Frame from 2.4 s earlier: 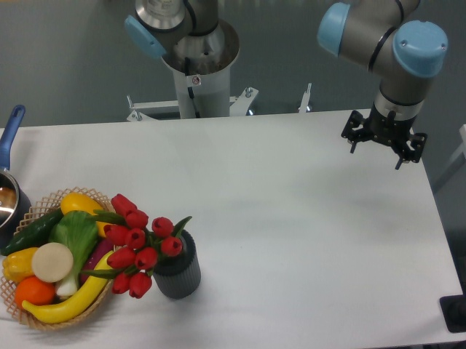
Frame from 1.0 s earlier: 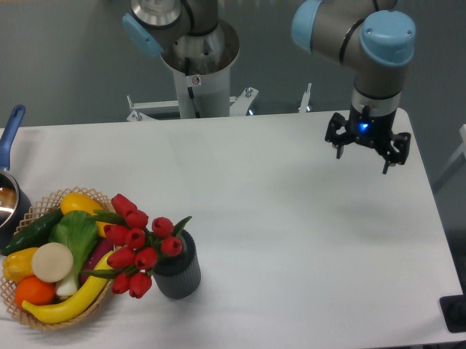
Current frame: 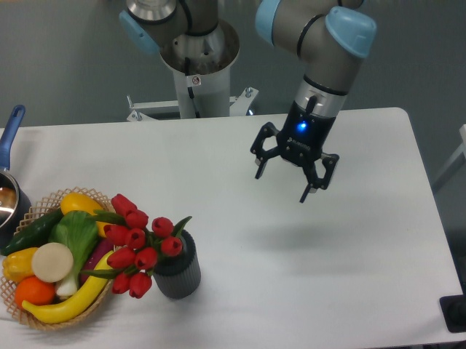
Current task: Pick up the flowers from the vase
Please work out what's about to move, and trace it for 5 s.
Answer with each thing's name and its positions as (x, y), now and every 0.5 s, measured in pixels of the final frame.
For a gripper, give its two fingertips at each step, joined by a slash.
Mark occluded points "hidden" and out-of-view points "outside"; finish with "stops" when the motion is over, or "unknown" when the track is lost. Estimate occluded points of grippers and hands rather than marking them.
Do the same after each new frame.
red tulip bouquet: (139, 246) (139, 246) (139, 246) (139, 246) (139, 246) (139, 246) (140, 249) (144, 249) (148, 246) (152, 243) (155, 237)
gripper: (299, 199)/(259, 177) (257, 215)/(219, 186) (236, 228)/(201, 195) (215, 245)/(183, 211) (190, 253)/(160, 217) (174, 254)/(146, 216) (172, 261)/(147, 230) (164, 259)/(150, 242) (160, 251)/(149, 238) (167, 248)/(155, 234) (174, 243)/(161, 229)

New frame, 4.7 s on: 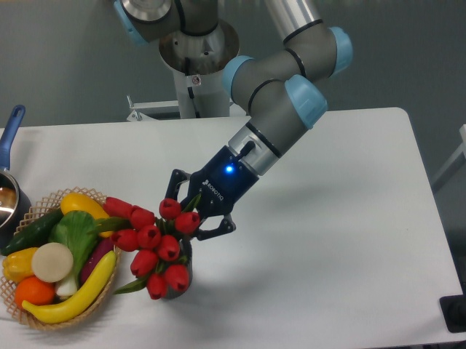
red tulip bouquet: (154, 242) (156, 233) (157, 228) (157, 224) (152, 215) (145, 201) (141, 189) (169, 188) (232, 212) (289, 222) (316, 220)
gripper: (172, 247)/(159, 233) (171, 238)/(157, 224) (172, 236)/(158, 221) (172, 233)/(158, 218) (169, 227)/(154, 211) (164, 215)/(149, 199) (163, 207)/(147, 190) (192, 207)/(175, 192) (253, 219)/(234, 209) (304, 217)/(285, 212) (331, 209)/(313, 205)

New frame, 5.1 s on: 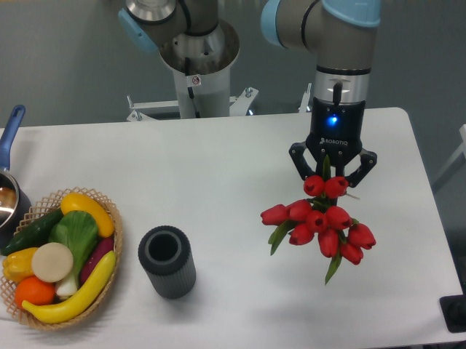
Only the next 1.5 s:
red tulip bouquet: (323, 220) (333, 212) (344, 204) (342, 193)
gripper: (334, 205)/(317, 202) (340, 194)/(324, 192) (353, 181)/(338, 180) (353, 167)/(339, 165)

